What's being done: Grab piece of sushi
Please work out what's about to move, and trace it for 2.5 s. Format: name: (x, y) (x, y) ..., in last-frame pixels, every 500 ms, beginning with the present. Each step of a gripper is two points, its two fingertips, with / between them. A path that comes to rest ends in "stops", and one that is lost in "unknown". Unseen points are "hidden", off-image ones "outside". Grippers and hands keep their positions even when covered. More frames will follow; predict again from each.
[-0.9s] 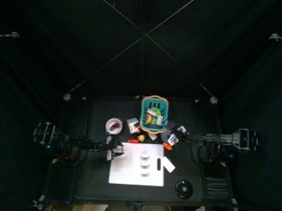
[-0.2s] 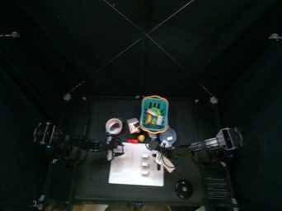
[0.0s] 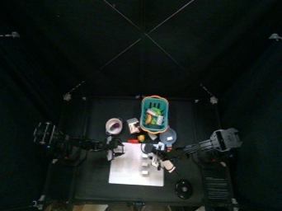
robot's right gripper: (147, 158)/(150, 150) (143, 159)/(146, 151) (142, 160)/(145, 152) (140, 161)/(142, 153) (141, 160)/(143, 153) (142, 157)/(143, 152)

